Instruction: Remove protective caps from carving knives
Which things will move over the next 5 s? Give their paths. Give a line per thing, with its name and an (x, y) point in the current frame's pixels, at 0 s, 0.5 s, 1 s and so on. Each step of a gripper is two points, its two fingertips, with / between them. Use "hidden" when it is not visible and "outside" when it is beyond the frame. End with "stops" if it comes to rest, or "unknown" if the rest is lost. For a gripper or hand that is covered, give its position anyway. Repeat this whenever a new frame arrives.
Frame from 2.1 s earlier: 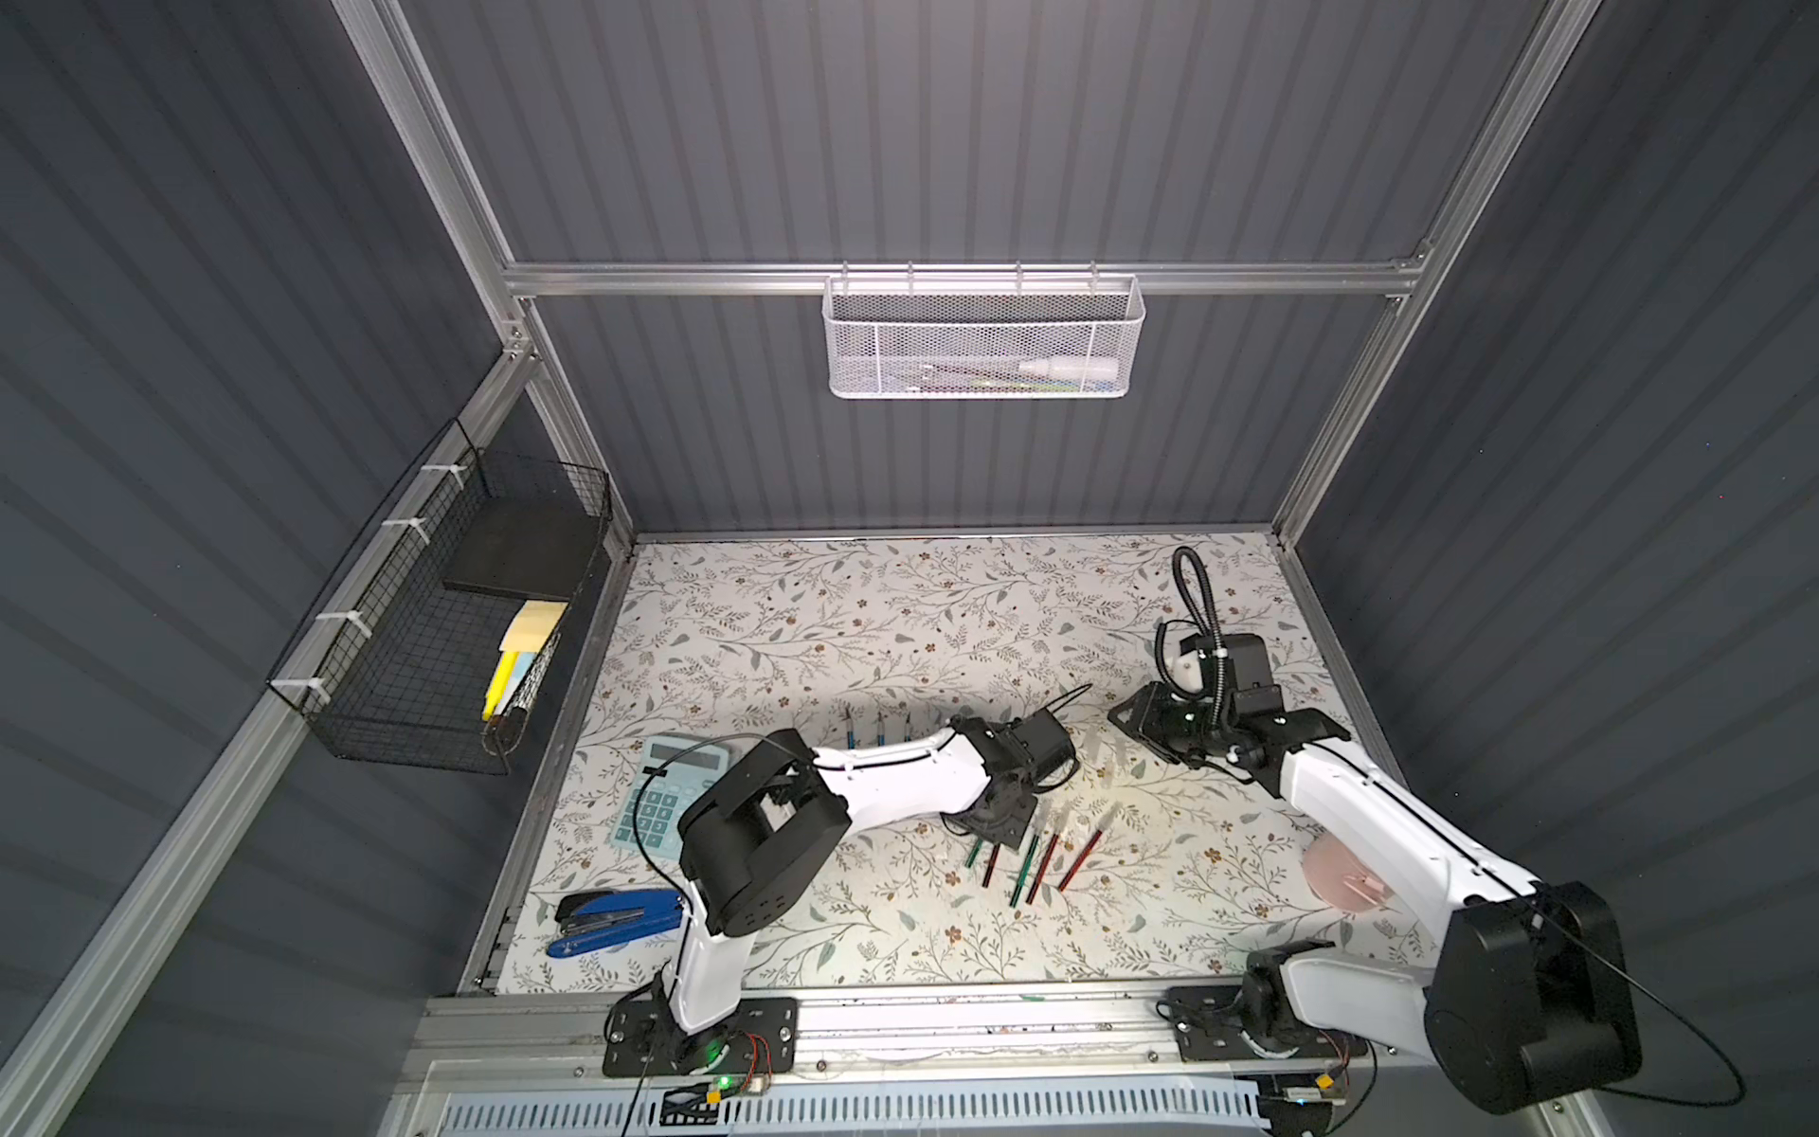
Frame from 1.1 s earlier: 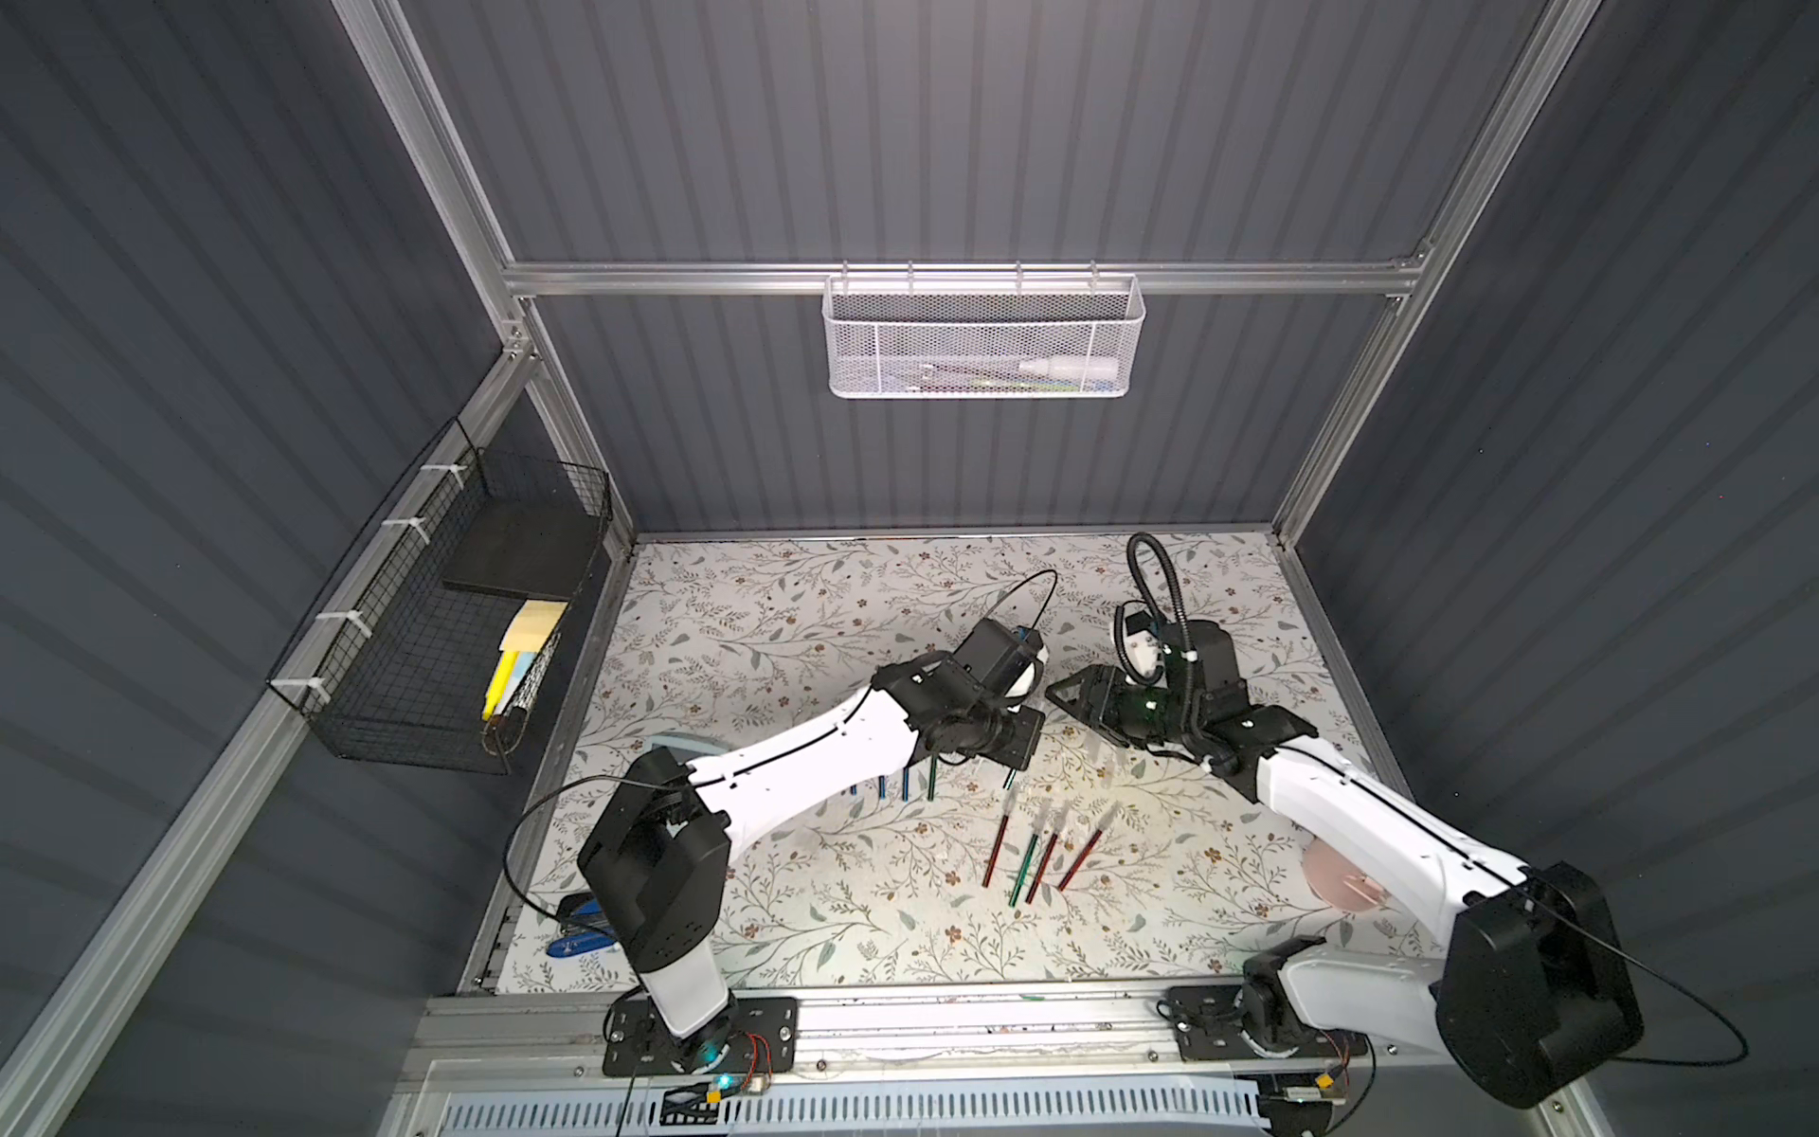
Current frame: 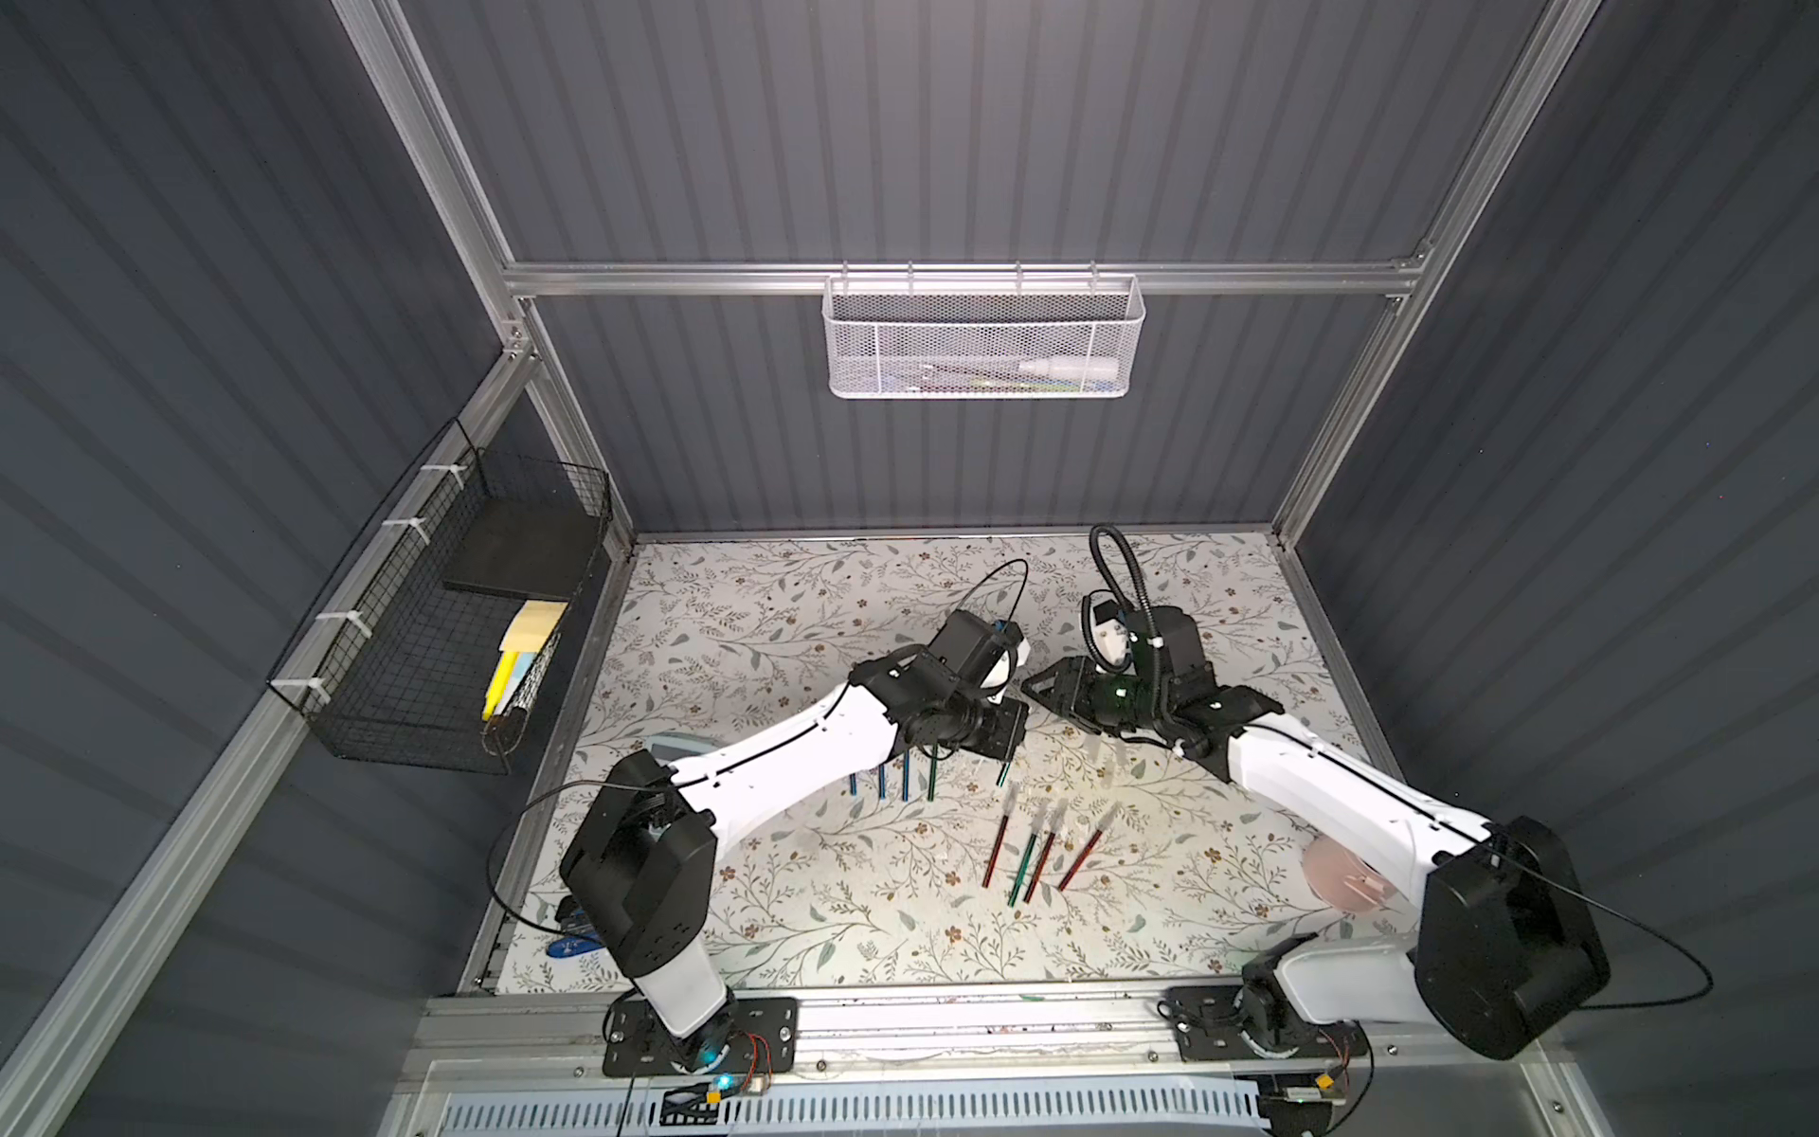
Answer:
green carving knife: (1012, 739) (1012, 739) (1012, 739) (1015, 742) (1015, 753) (1005, 761) (992, 755) (985, 749) (981, 746) (975, 746) (963, 753)
translucent protective cap: (1023, 696) (1023, 696) (1023, 696) (1029, 694) (1049, 659) (1072, 658) (1109, 707) (1132, 745) stops
left gripper: (1003, 745)/(1015, 748) (1003, 745)/(1015, 748) (1003, 745)/(1015, 748) (1006, 748)/(1018, 750) (1006, 756)/(1018, 759) (998, 763)/(1010, 766) (986, 758)/(998, 761) (979, 752)/(990, 754) (975, 749)/(987, 752) (970, 749)/(981, 751) (957, 754)/(968, 757)
right gripper: (1023, 682)/(1023, 696) (1023, 685)/(1023, 696) (1023, 685)/(1023, 694) (1029, 682)/(1029, 691) (1049, 651)/(1049, 659) (1072, 649)/(1072, 658) (1109, 699)/(1109, 707) (1132, 737)/(1132, 745) (1130, 744)/(1130, 754) (1127, 740)/(1127, 754) (1134, 729)/(1136, 743)

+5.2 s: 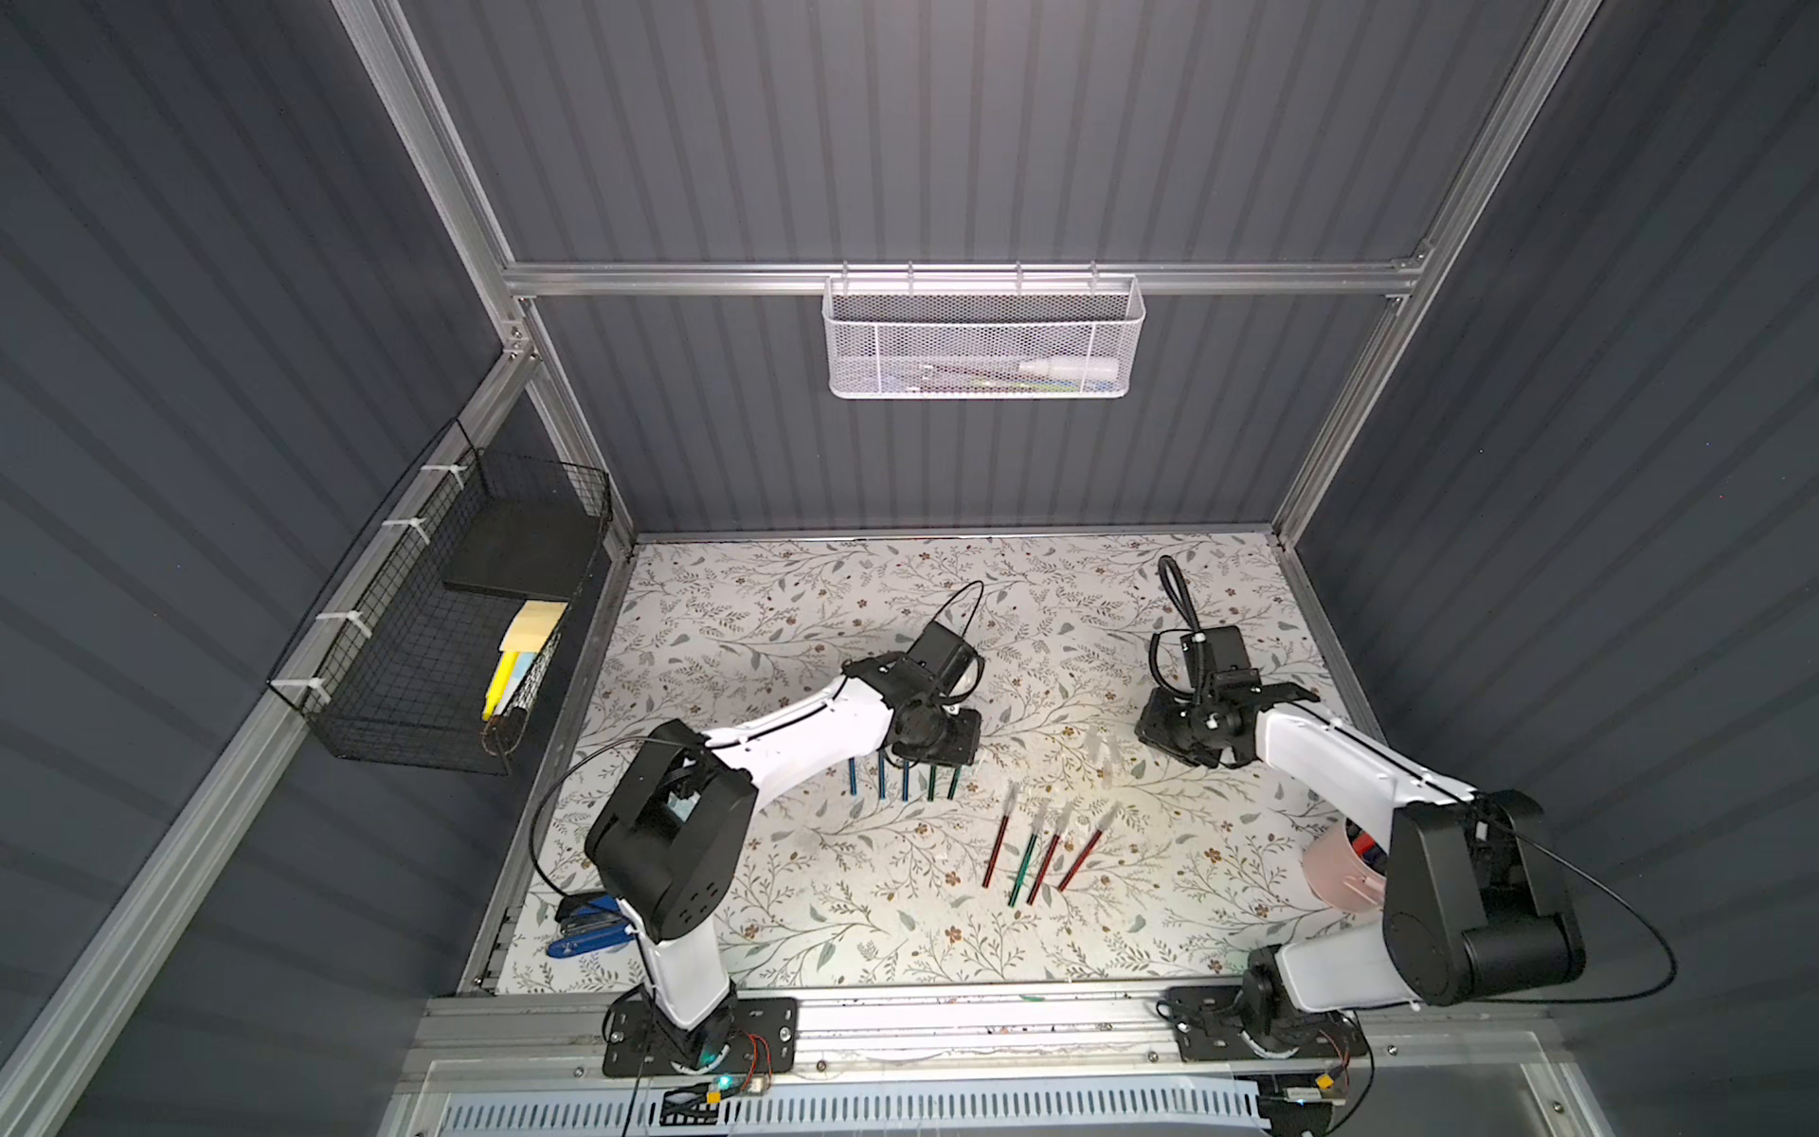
green carving knife: (958, 756) (850, 762) (813, 753) stops
left gripper: (952, 756)/(964, 759) (844, 762)/(855, 762) (807, 756)/(819, 753) (813, 765)/(824, 762) (810, 765)/(830, 762) (813, 731)/(836, 728) (881, 740)/(904, 740) (949, 750)/(972, 753) (966, 767)/(989, 773) (995, 839)/(1018, 847) (991, 844)/(1012, 852)

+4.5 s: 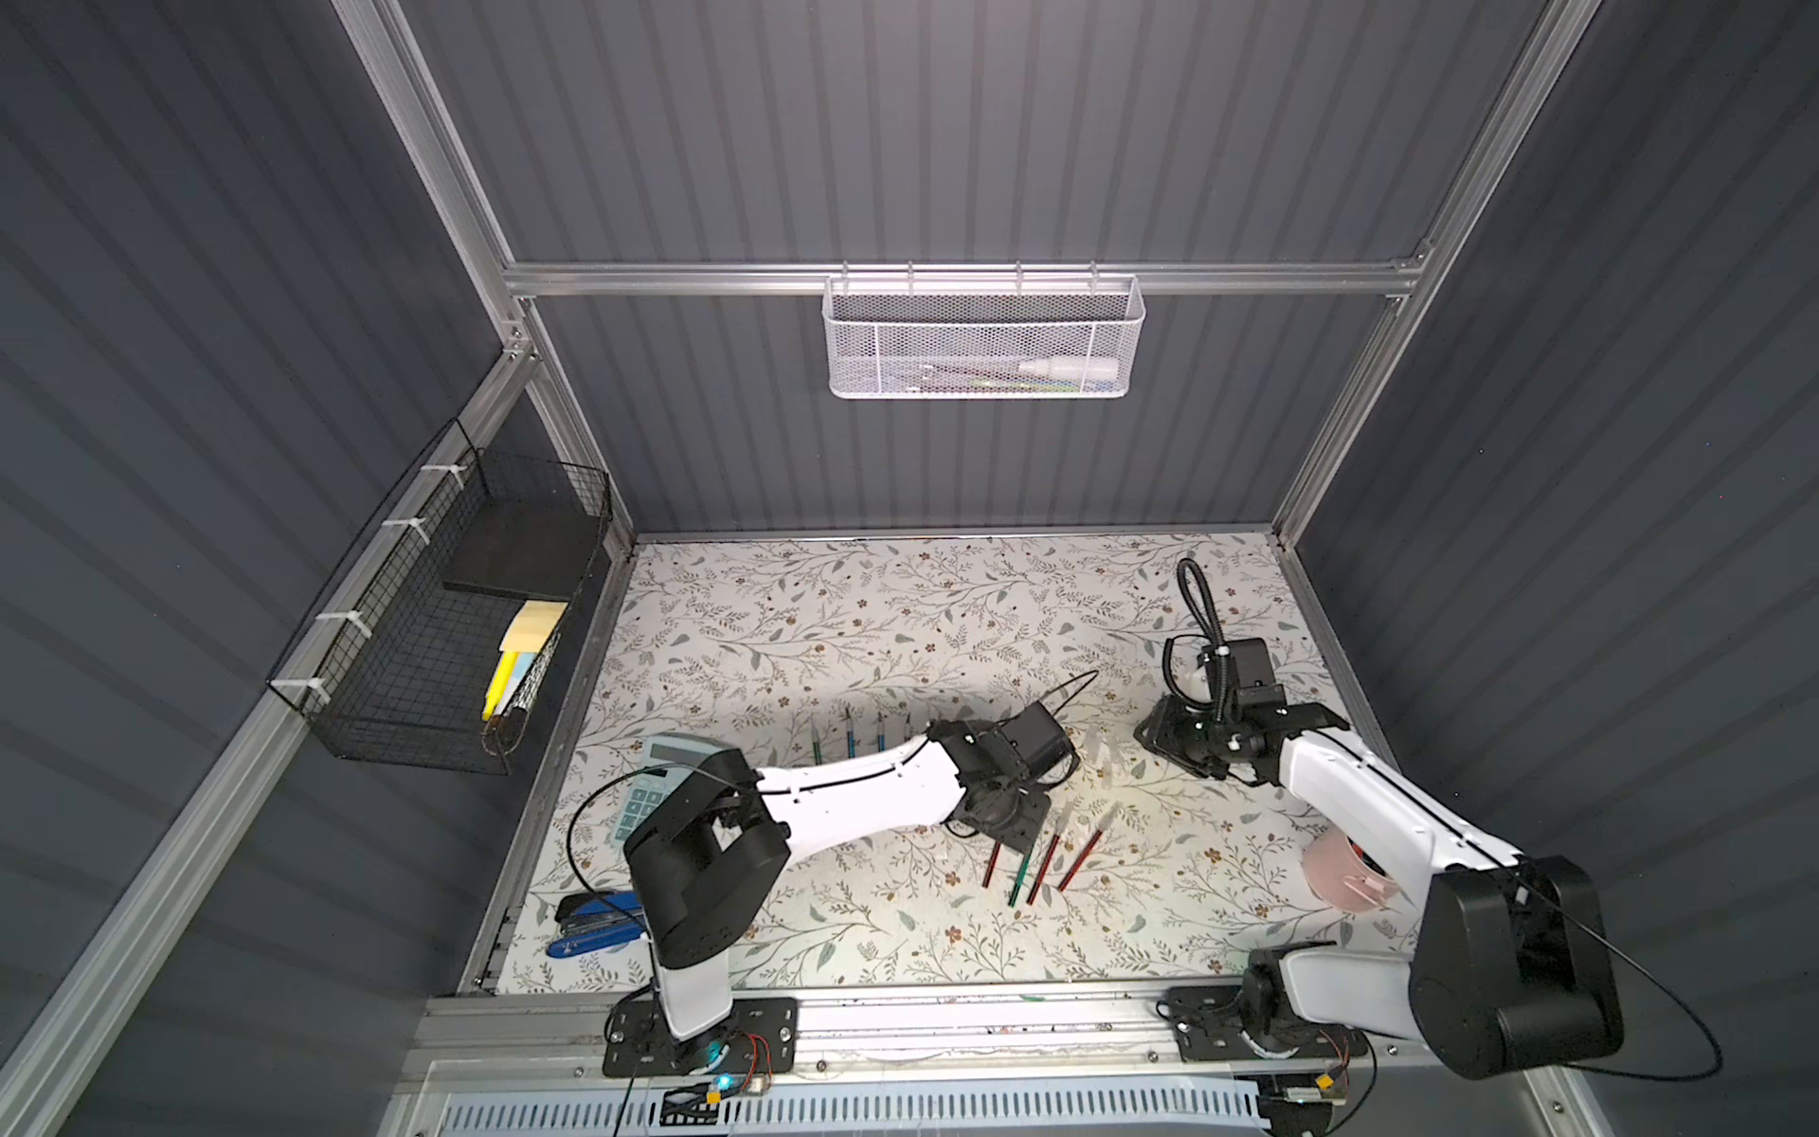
red carving knife: (998, 841) (998, 841) (996, 841) (991, 837) (989, 827) (989, 800) (997, 784) (1008, 777) stops
left gripper: (995, 839)/(1018, 847) (991, 844)/(1012, 852) (988, 846)/(1004, 854) (983, 841)/(994, 846) (981, 833)/(992, 838) (981, 804)/(992, 809) (988, 787)/(999, 793) (999, 780)/(1011, 786) stops
right gripper: (1137, 728)/(1140, 745) (1137, 728)/(1140, 745) (1136, 728)/(1139, 745) (1134, 731)/(1137, 748) (1130, 726)/(1133, 743) (1111, 704)/(1112, 721) (1080, 697)/(1080, 714) (1046, 702)/(1046, 719) (1031, 705)/(1032, 722) stops

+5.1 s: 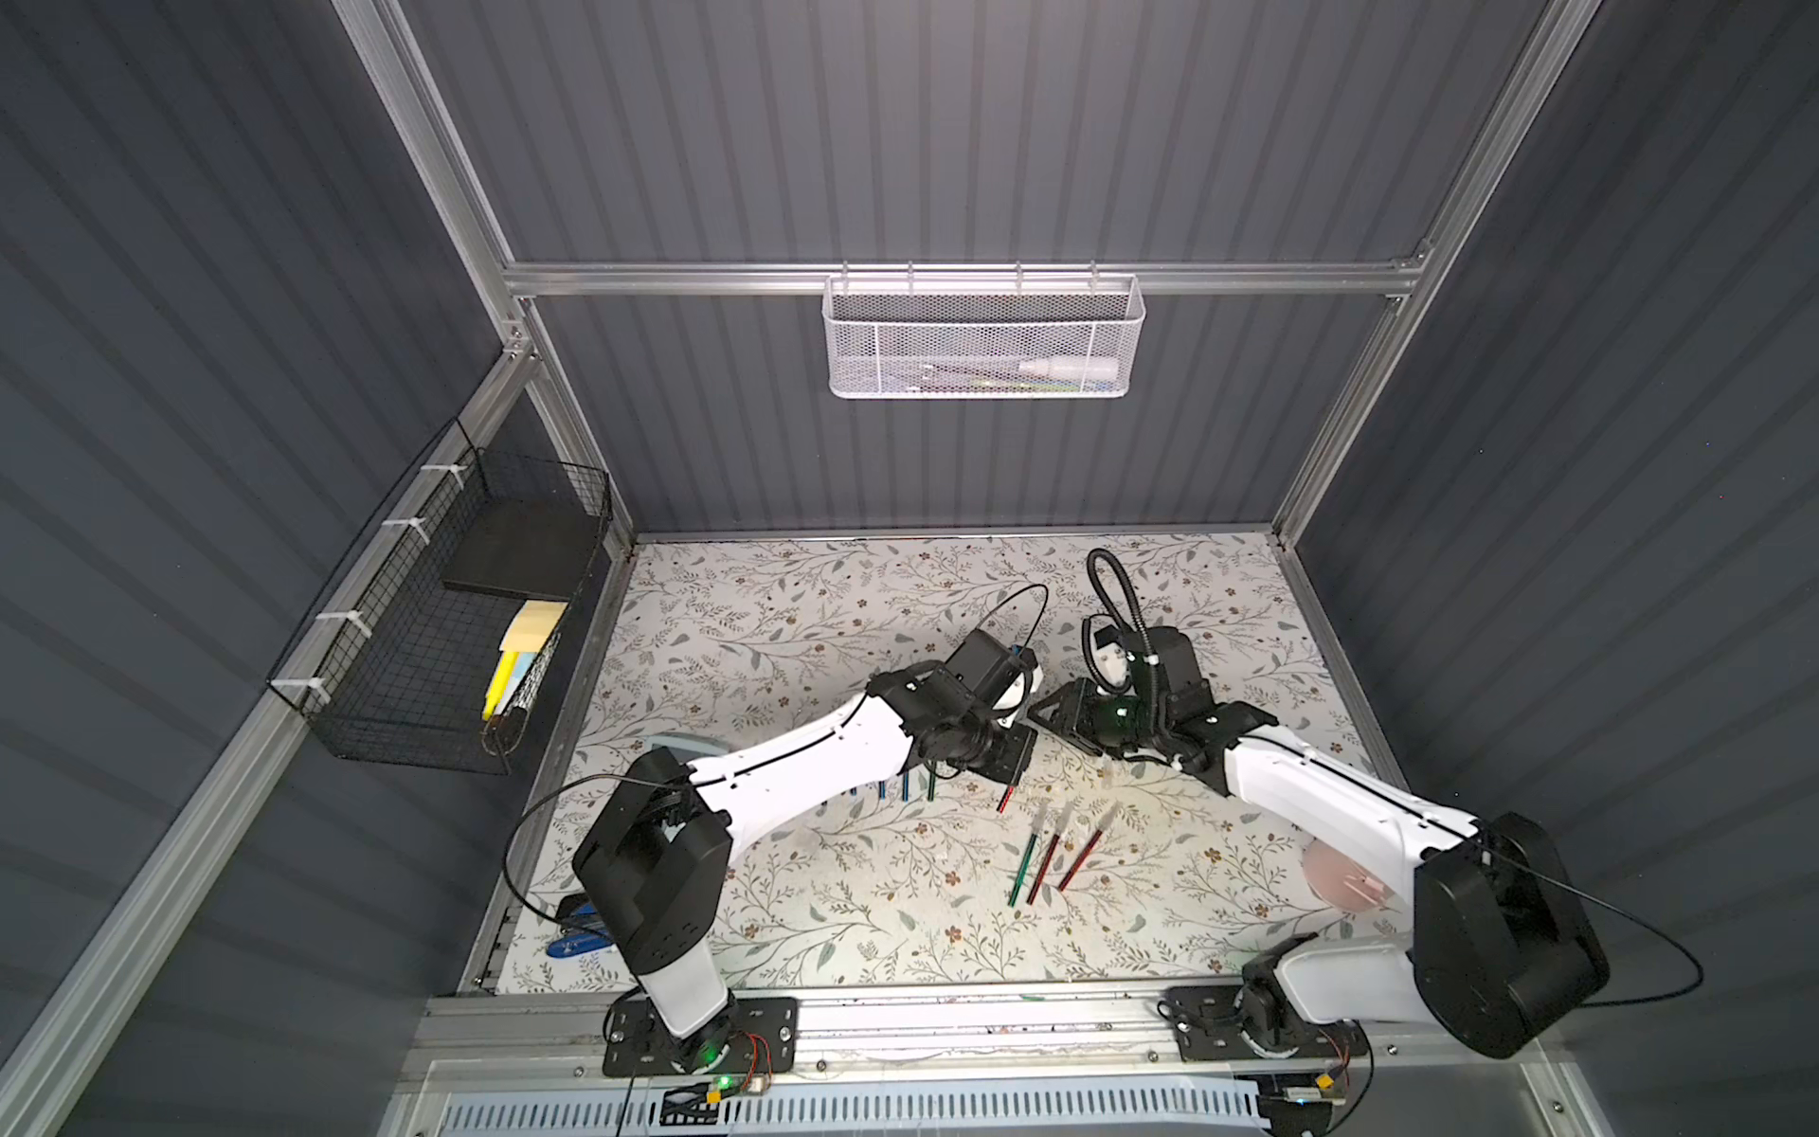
red carving knife: (1015, 767) (1017, 767) (1019, 770) (1020, 773) (1003, 776) (963, 770) (959, 771) (975, 775) (988, 778) stops
translucent protective cap: (1032, 722) (1034, 720) (1043, 709) (1056, 693) (1073, 684) (1097, 705) (1103, 711) (1109, 715) (1119, 724) (1125, 739) (1128, 750)
left gripper: (1006, 770)/(1018, 776) (1008, 770)/(1020, 776) (1010, 772)/(1021, 778) (1012, 776)/(1023, 781) (995, 778)/(1006, 784) (957, 770)/(969, 773) (952, 770)/(964, 773) (954, 768)/(974, 773) (955, 766)/(978, 771) (969, 770)/(991, 774) (984, 777)/(1004, 780)
right gripper: (1029, 708)/(1032, 722) (1031, 708)/(1034, 718) (1041, 697)/(1043, 706) (1056, 681)/(1056, 690) (1076, 672)/(1076, 681) (1097, 694)/(1097, 703) (1103, 702)/(1103, 711) (1111, 704)/(1111, 713) (1120, 714)/(1120, 723) (1125, 729)/(1125, 737) (1129, 736)/(1130, 747)

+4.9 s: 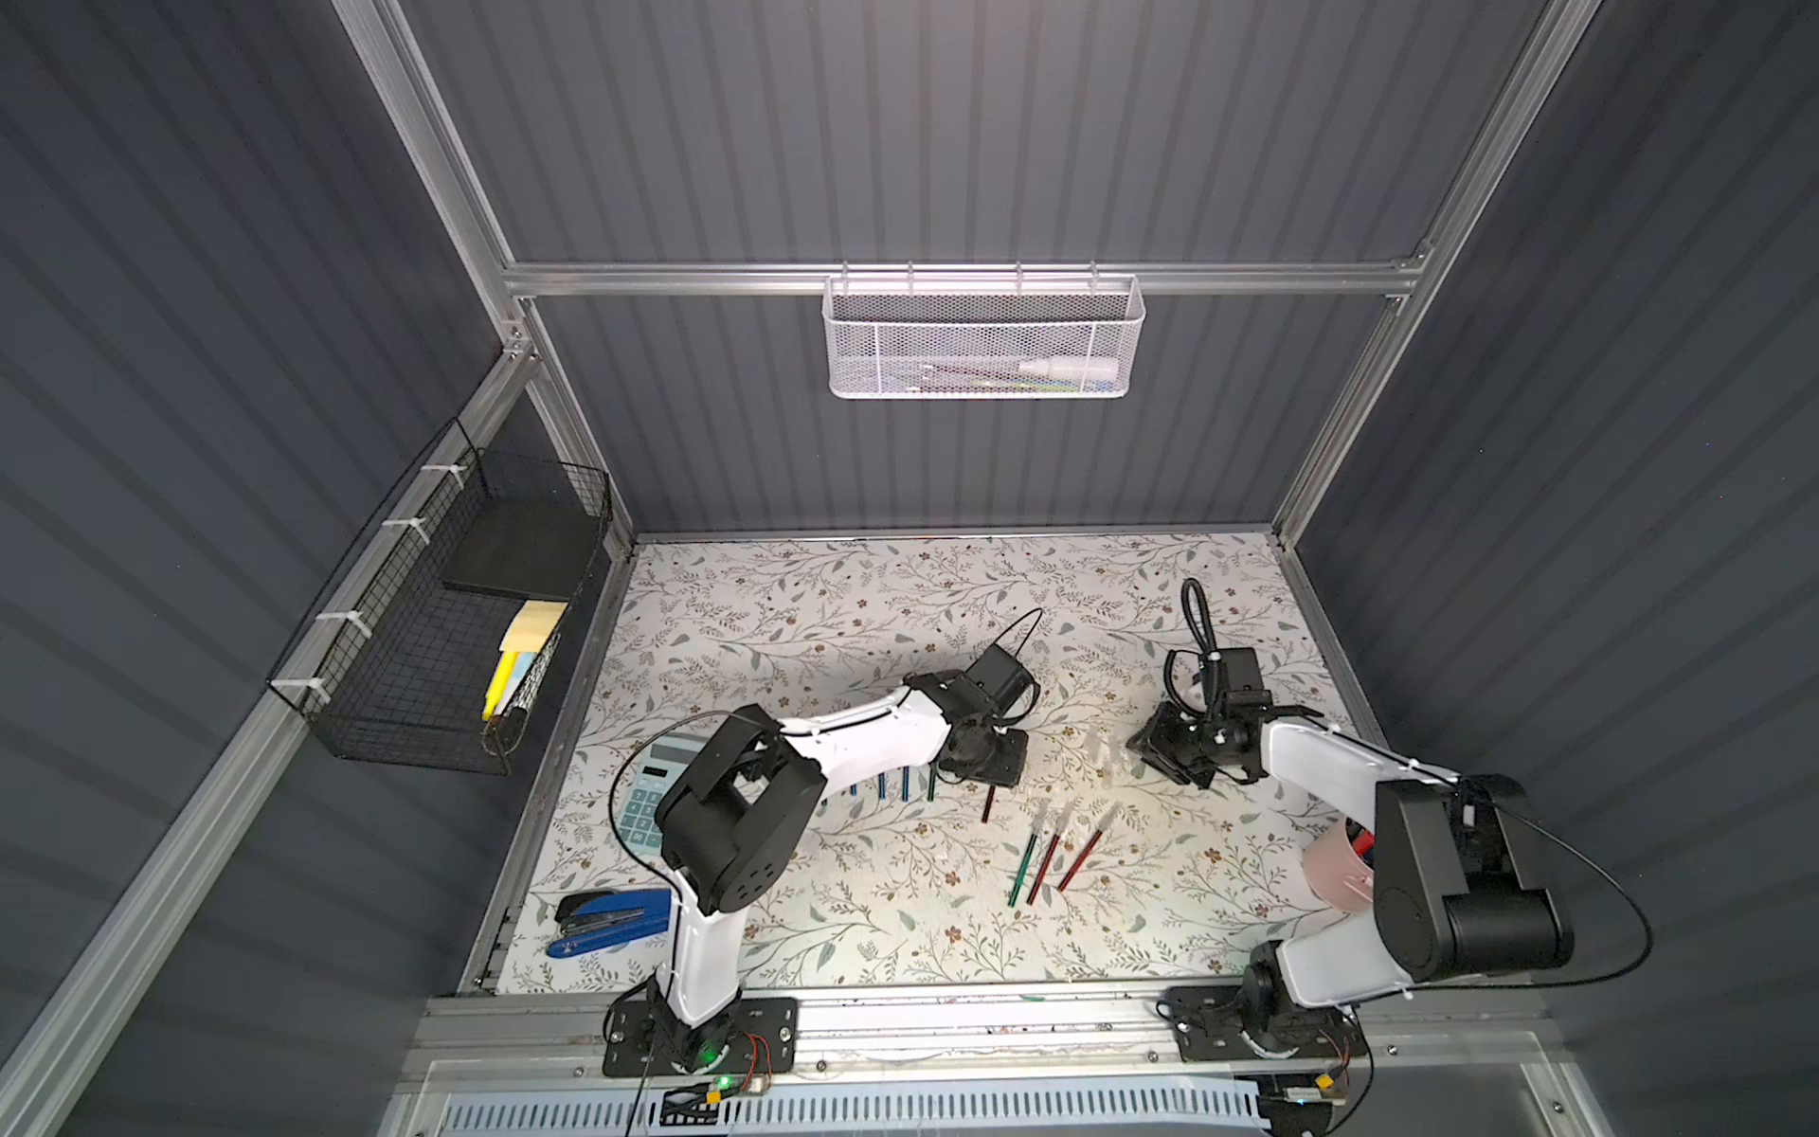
red carving knife: (992, 779) (992, 779) (989, 777) (986, 776) (970, 765) (962, 758) (966, 754) (966, 753) (966, 753) hidden (966, 753)
left gripper: (983, 776)/(1006, 779) (986, 779)/(1000, 782) (982, 779)/(996, 782) (978, 779)/(992, 782) (964, 768)/(976, 771) (956, 760)/(968, 763) (958, 757)/(971, 760) (956, 756)/(977, 761) (959, 747)/(982, 753) (983, 816)/(1006, 824) (1007, 856)/(1030, 865)

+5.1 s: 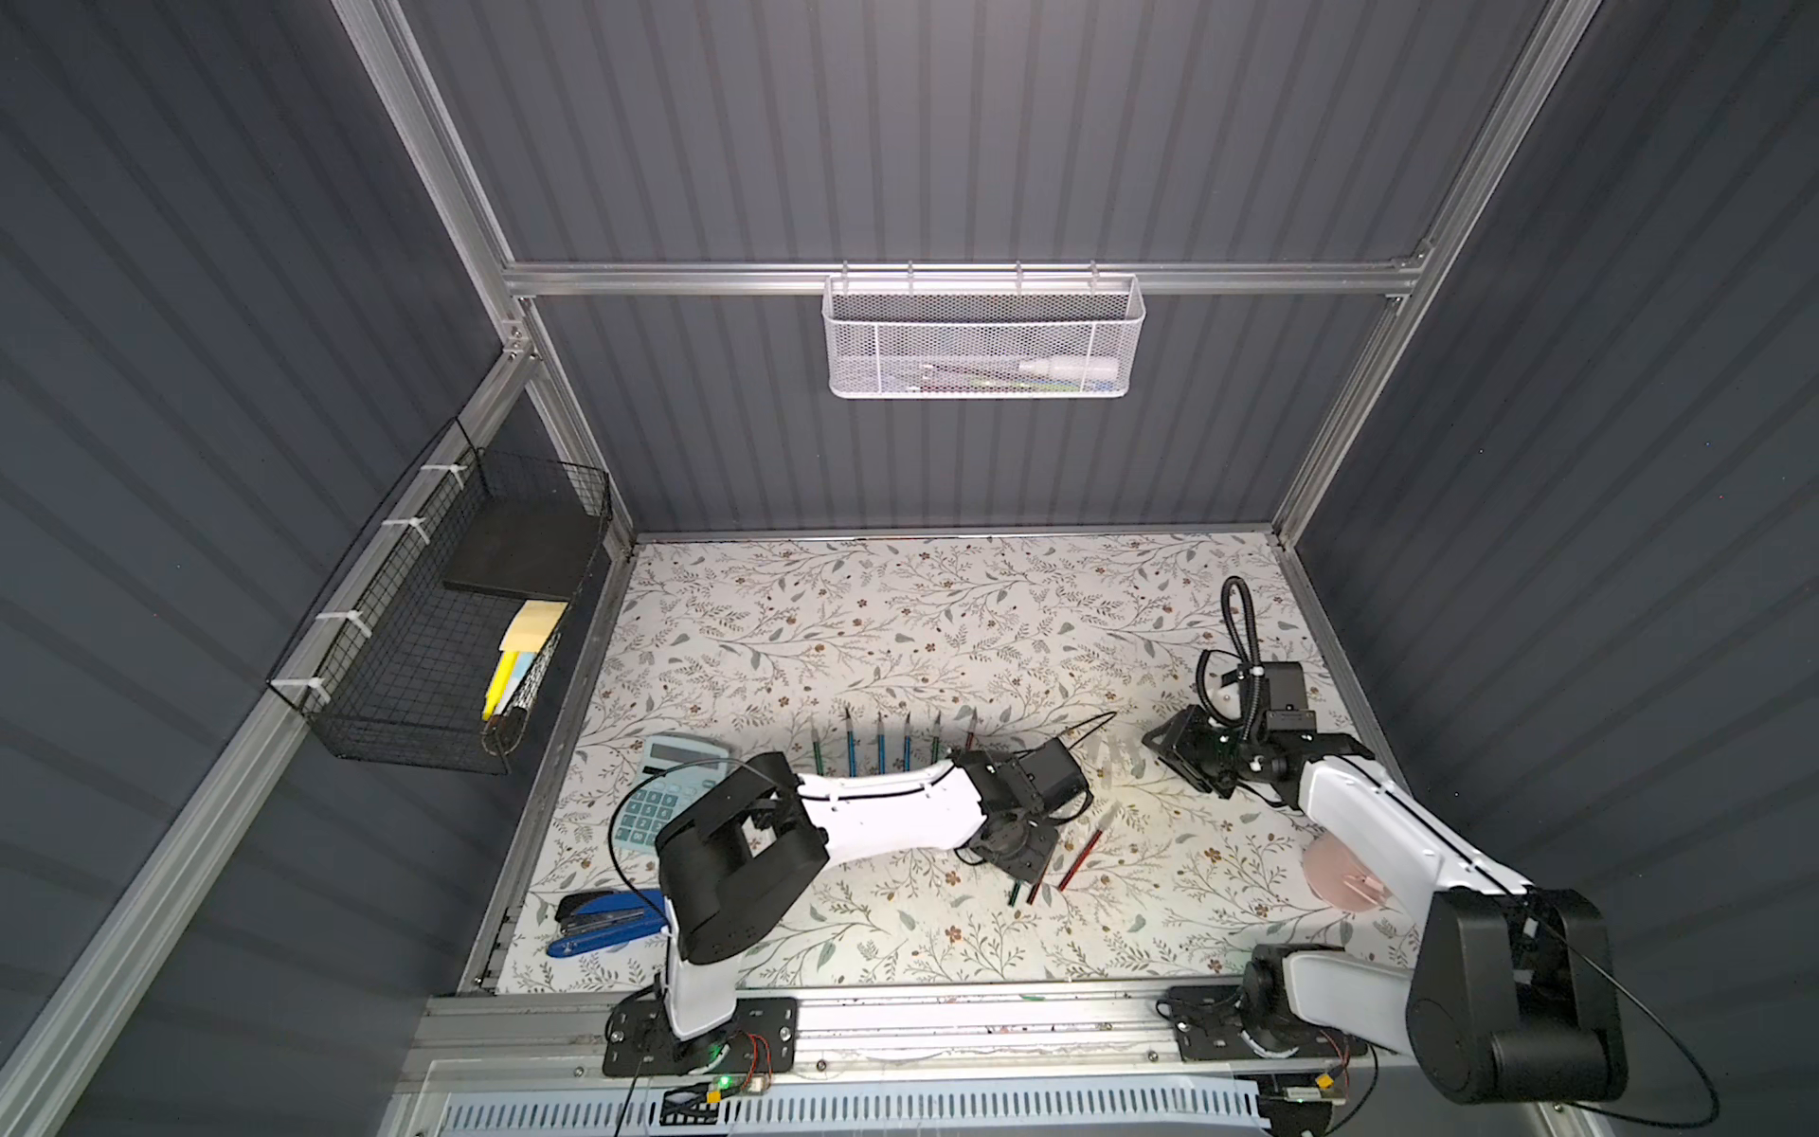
green carving knife: (1023, 864) (1020, 856) (1020, 856) (1018, 856) (1029, 810) (1043, 782) stops
translucent protective cap: hidden hidden hidden hidden hidden (1069, 741) (1069, 735) (1068, 729) (1067, 721) (1079, 715) (1102, 694)
left gripper: (1012, 864)/(1034, 873) (1009, 861)/(1026, 870) (1012, 858)/(1023, 867) (1009, 858)/(1020, 867) (1018, 816)/(1029, 824) (1032, 790)/(1043, 796) stops
right gripper: (1145, 733)/(1145, 750) (1145, 733)/(1145, 750) (1143, 733)/(1145, 750) (1143, 733)/(1145, 750) (1140, 722)/(1143, 739) (1087, 696)/(1088, 713) (1075, 701)/(1078, 717) (1068, 708)/(1070, 721) (1065, 708)/(1067, 719) (1079, 704)/(1079, 712) (1102, 682)/(1102, 691)

